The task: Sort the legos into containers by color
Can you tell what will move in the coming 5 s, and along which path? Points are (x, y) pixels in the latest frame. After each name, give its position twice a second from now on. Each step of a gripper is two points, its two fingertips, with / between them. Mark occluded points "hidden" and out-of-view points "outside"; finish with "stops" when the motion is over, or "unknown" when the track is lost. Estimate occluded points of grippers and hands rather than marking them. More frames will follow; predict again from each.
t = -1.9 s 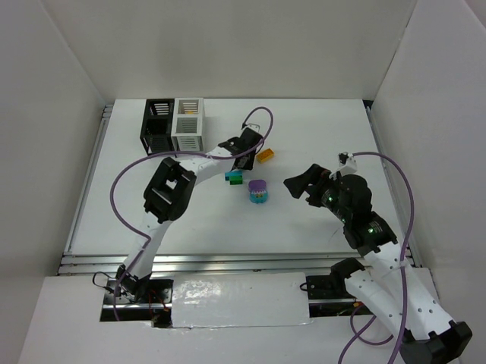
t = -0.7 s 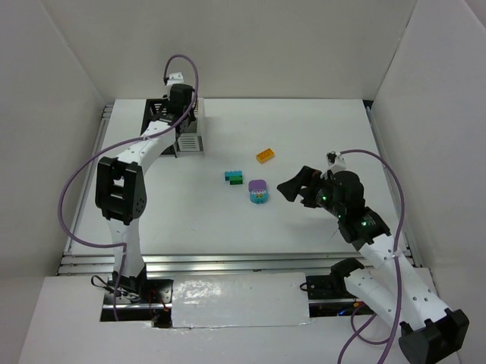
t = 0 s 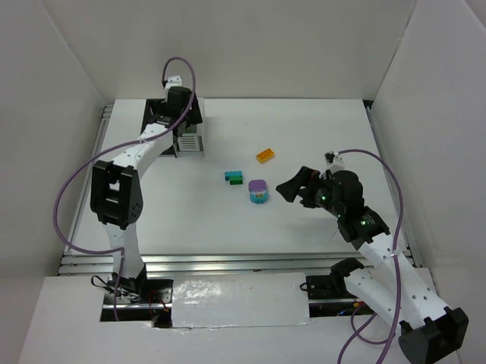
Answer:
robot's left gripper: (172, 120)/(194, 116) (201, 124)/(226, 123) (246, 132)/(265, 141) (261, 149)/(276, 158) (260, 154)/(270, 159) (253, 154)/(260, 158) (207, 84)/(218, 85) (185, 89)/(195, 88) (184, 96)/(193, 95) stops
robot's right gripper: (278, 187)/(297, 191) (277, 186)/(296, 190) (290, 179)/(309, 186) (289, 182)/(309, 188) (289, 182)/(309, 188) (288, 182)/(309, 188) (288, 183)/(309, 188) (287, 184)/(307, 189) stops

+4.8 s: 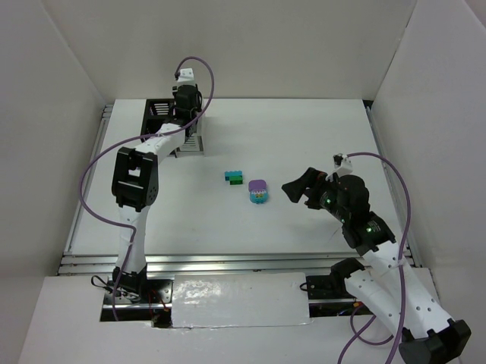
robot's left gripper: (184, 100)/(193, 99) (184, 100)/(193, 99) (184, 104)/(193, 103) (180, 93)/(190, 92) (181, 91)/(190, 90) (180, 92)/(189, 90) (178, 93)/(188, 91) (178, 104)/(187, 102) (180, 112)/(189, 110) stops

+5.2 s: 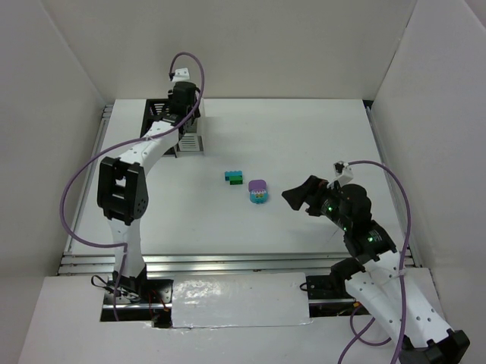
purple rounded brick: (257, 186) (257, 186) (257, 186) (257, 186) (257, 186) (257, 186) hidden hidden hidden (263, 201) (265, 200)
teal rounded brick with printed face: (258, 196) (258, 196) (258, 196) (258, 196) (258, 196) (258, 196) (258, 196) (257, 196) (252, 202) hidden (257, 206)
robot's left gripper: (183, 109)/(193, 107) (187, 96)/(196, 95) (184, 100)/(193, 99) (176, 105)/(195, 102) (171, 92)/(194, 87) (229, 159)/(253, 163) (240, 187)/(263, 188) (247, 192)/(268, 191) (248, 194)/(265, 194) (249, 197)/(262, 208) (262, 198)/(270, 215)
robot's right gripper: (284, 192)/(303, 196) (281, 192)/(301, 197) (279, 193)/(299, 198) (277, 193)/(296, 198) (276, 192)/(295, 197) (280, 190)/(300, 195) (285, 189)/(306, 195) (284, 191)/(305, 196) (283, 191)/(303, 195) (283, 179)/(302, 187) (259, 203)/(277, 205)

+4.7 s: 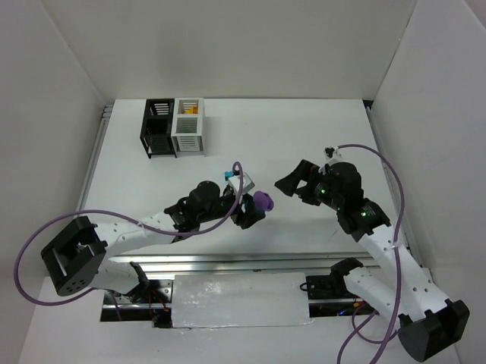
purple rounded brick: (263, 201) (266, 200) (268, 199) (275, 192) (285, 188) (292, 186) (292, 189) (290, 190) (288, 190) (285, 190) (269, 182)
teal rounded brick with printed face: hidden (257, 206) (260, 206) (260, 206) hidden hidden hidden hidden (159, 133) (158, 142) hidden
robot's left gripper: (255, 200)/(265, 214) (263, 200)/(270, 217) (263, 197)/(270, 216) (263, 196)/(269, 215) (224, 151)/(240, 161) (142, 102)/(158, 91) (139, 118)/(153, 106) (142, 120)/(156, 109) (140, 123)/(158, 109) (145, 113)/(164, 99) (244, 133)/(254, 140)
robot's right gripper: (276, 183)/(295, 190) (259, 207)/(272, 207) (264, 204)/(271, 205) (270, 197)/(277, 197) (285, 186)/(293, 186) (285, 191)/(293, 191) (284, 195)/(292, 194) (283, 196)/(291, 195) (282, 196)/(289, 196) (279, 196)/(287, 195) (263, 189)/(268, 186)

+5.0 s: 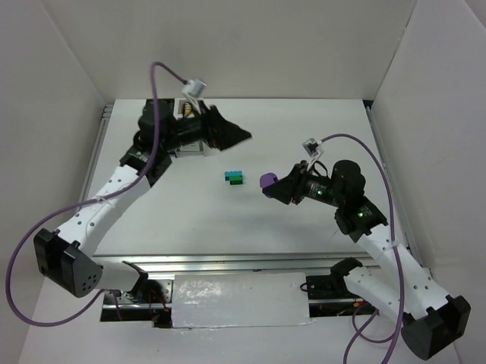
purple rounded brick: (269, 182) (274, 190) (276, 184) (277, 181) (278, 182) (277, 182) (277, 182) hidden hidden hidden hidden
robot's left gripper: (237, 126)/(249, 132) (271, 168)/(265, 180) (284, 179)/(281, 191) (283, 181)/(281, 190) (284, 177)/(281, 189) (283, 178)/(282, 183) (283, 176)/(282, 183) (235, 106)/(244, 109) (140, 82)/(150, 79) (125, 81)/(136, 78) (131, 87)/(141, 84)
robot's right gripper: (263, 189)/(268, 186) (268, 200)/(270, 191) (269, 192)/(272, 184) (270, 191)/(273, 183) (271, 191)/(273, 183) (271, 192)/(273, 184) (269, 194)/(277, 176) (276, 183)/(291, 173) (286, 184)/(305, 181) (282, 189)/(302, 188) (282, 189)/(301, 188)

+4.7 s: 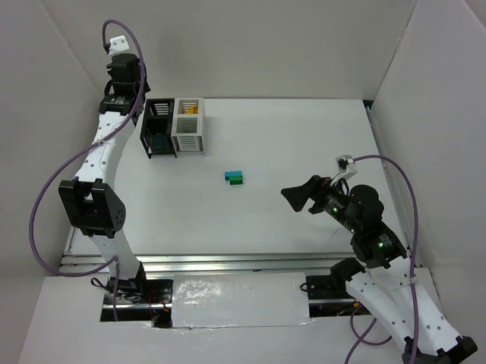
robot's left gripper: (127, 83)/(138, 80) (132, 88)/(142, 85) (136, 88)/(147, 86) (145, 105)/(155, 102) (150, 119)/(160, 117) (153, 119)/(162, 117) (152, 103)/(162, 100) (146, 93)/(155, 91) (146, 95)/(156, 92) stops
robot's right gripper: (282, 189)/(302, 188) (281, 189)/(300, 189) (280, 191)/(299, 191) (279, 192)/(298, 193) (278, 193)/(296, 193) (278, 193)/(296, 193) (276, 193)/(295, 194) (272, 193)/(291, 195) stops

